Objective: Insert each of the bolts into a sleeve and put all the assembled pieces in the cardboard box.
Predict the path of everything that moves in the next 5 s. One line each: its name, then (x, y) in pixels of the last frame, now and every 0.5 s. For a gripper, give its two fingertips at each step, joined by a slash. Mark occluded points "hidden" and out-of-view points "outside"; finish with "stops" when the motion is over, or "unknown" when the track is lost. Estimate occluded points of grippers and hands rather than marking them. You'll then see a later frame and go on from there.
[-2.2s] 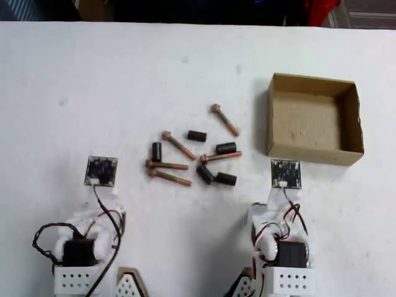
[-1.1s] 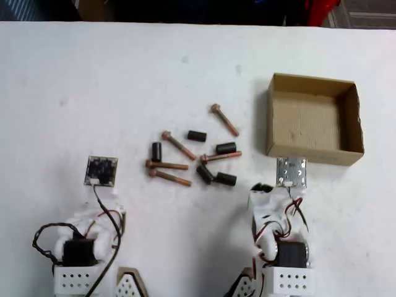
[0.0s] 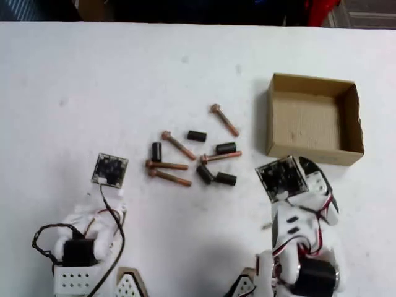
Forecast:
left gripper: (108, 207)/(114, 209) (108, 207)/(114, 209) (108, 207)/(114, 209) (108, 207)/(114, 209) (108, 207)/(114, 209) (108, 207)/(114, 209) (108, 207)/(114, 209) (110, 197)/(116, 199) (113, 179)/(120, 181) (116, 162)/(125, 164) (132, 146)/(147, 147)
right gripper: (280, 166)/(301, 158) (270, 168)/(293, 148) (230, 179)/(238, 157) (224, 187)/(228, 167) (224, 185)/(227, 171) (226, 178)/(230, 167) (235, 168)/(243, 159) (239, 167)/(250, 159) (236, 172)/(248, 165) (234, 177)/(246, 171) (234, 179)/(247, 173)

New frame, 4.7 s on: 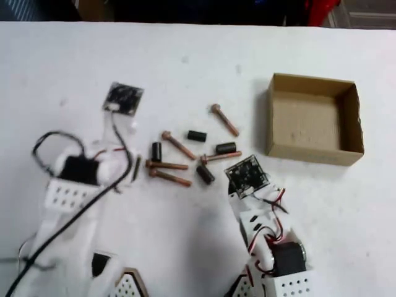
black sleeve: hidden hidden hidden hidden hidden hidden hidden (230, 158) (220, 159) (210, 160) (210, 159)
copper bolt: (179, 145) (179, 145) (179, 145) (179, 145) (179, 145) (176, 138) (174, 133) (175, 137) (167, 149) (162, 149) (178, 128)
left gripper: (118, 155)/(126, 157) (142, 140)/(160, 140) (150, 139)/(170, 135) (154, 141)/(174, 134) (162, 139)/(175, 133) (165, 129)/(176, 126) (168, 121)/(178, 120) (172, 121)/(182, 122) (166, 130)/(178, 132) (160, 133)/(173, 135) (173, 118)/(186, 119)
right gripper: (233, 179)/(246, 174) (235, 178)/(249, 173) (236, 177)/(249, 172) (236, 177)/(249, 172) (236, 177)/(249, 172) (236, 176)/(250, 171) (234, 172)/(248, 167) (225, 162)/(241, 156) (212, 158)/(228, 153) (202, 158)/(218, 154) (202, 157)/(217, 153)

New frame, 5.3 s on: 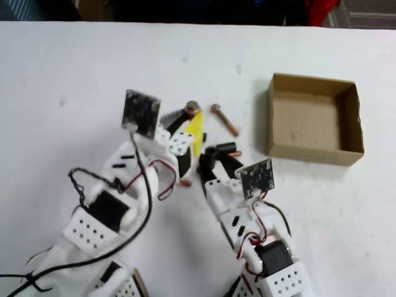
copper bolt: (192, 121) (194, 124) (196, 126) (197, 127) (197, 128) (197, 129) (197, 130) (198, 129) (198, 130) (200, 138) (203, 146)
left gripper: (186, 110)/(201, 112) (188, 112)/(203, 114) (190, 114)/(206, 117) (191, 115)/(207, 118) (190, 116)/(206, 118) (190, 117)/(206, 120) (189, 118)/(206, 120) (189, 116)/(206, 119) (190, 117)/(206, 120) (191, 125)/(207, 128) (190, 130)/(208, 134)
right gripper: (202, 156)/(217, 152) (199, 157)/(214, 152) (197, 157)/(210, 151) (196, 157)/(209, 151) (197, 155)/(211, 149) stops

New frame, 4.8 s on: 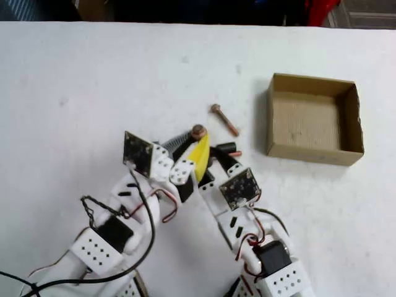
black sleeve: (206, 157) (208, 157) (211, 156) (223, 154) (249, 148) (275, 142) (290, 131) hidden hidden hidden (278, 114)
copper bolt: (202, 144) (206, 149) (210, 154) (223, 155) (250, 148) (276, 141) (291, 129) hidden hidden hidden (279, 121)
left gripper: (191, 131)/(208, 134) (188, 129)/(208, 134) (184, 127)/(209, 133) (175, 131)/(199, 136) (158, 142)/(173, 145) (141, 154)/(147, 155) (123, 165)/(127, 165) (118, 168)/(122, 168) (118, 166)/(122, 166) (120, 163)/(124, 163) (121, 163)/(126, 164)
right gripper: (199, 157)/(212, 150) (201, 155)/(215, 149) (202, 154)/(218, 148) (214, 151)/(230, 146) (241, 144)/(257, 142) (267, 138)/(283, 137) (287, 122)/(301, 121) (292, 112)/(304, 111) (286, 116)/(299, 115) (283, 112)/(305, 109) (279, 101)/(301, 97)

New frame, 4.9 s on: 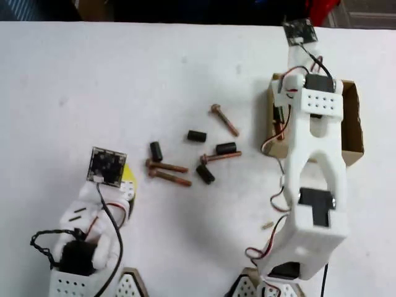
right gripper: (286, 99)/(309, 96) (247, 108)/(269, 100) (229, 136)/(250, 124) (217, 168)/(235, 155) (206, 173)/(224, 161) (201, 177)/(216, 166) (201, 177)/(212, 169) (200, 174)/(210, 167) (209, 171)/(219, 164) (216, 169)/(227, 161) (223, 175)/(235, 167)

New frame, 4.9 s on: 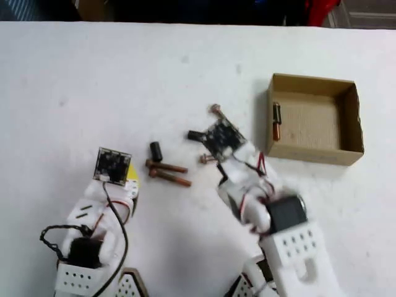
black sleeve: (156, 152) (156, 152) (156, 152) (156, 152) (156, 152) (156, 152) (158, 147) (159, 144) stops
left gripper: (126, 163)/(131, 163) (123, 161)/(127, 162) (119, 160)/(124, 160) (126, 160)/(136, 160) (143, 165)/(163, 163) (144, 172)/(166, 167) (143, 172)/(163, 166) (145, 170)/(167, 165) (147, 169)/(171, 164) (149, 168)/(169, 164) (151, 168)/(165, 165)
right gripper: (223, 174)/(235, 166) (226, 179)/(238, 171) (229, 184)/(242, 176) (231, 186)/(244, 179) stops

